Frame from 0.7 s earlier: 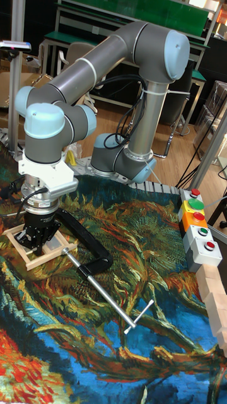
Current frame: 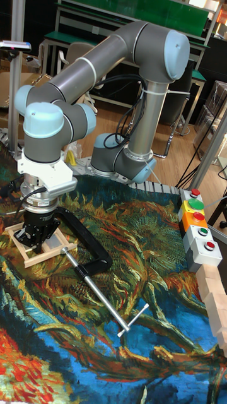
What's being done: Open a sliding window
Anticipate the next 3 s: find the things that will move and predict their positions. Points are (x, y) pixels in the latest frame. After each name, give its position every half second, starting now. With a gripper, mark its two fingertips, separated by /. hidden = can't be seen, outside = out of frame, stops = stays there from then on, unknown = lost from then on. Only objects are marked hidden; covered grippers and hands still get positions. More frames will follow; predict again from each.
black two-finger gripper: (36, 251)/(39, 253) (37, 249)/(39, 251) (37, 247)/(40, 249) (37, 246)/(40, 248) (44, 246)/(47, 248) (51, 247)/(54, 249) (59, 247)/(62, 249)

